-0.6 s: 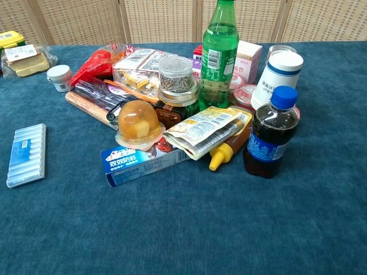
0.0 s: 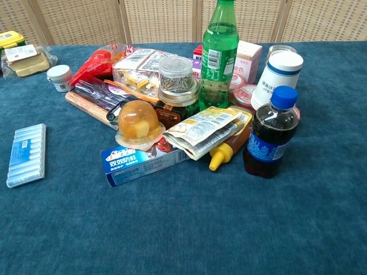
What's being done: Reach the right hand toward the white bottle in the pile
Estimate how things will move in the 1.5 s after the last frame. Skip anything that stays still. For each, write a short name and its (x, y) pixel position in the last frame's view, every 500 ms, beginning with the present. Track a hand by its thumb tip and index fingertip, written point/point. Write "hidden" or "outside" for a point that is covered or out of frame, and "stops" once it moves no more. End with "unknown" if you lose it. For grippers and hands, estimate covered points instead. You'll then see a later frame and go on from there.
right robot hand: outside (335, 89)/(331, 15) (289, 92)/(282, 25) (273, 87)/(269, 44)

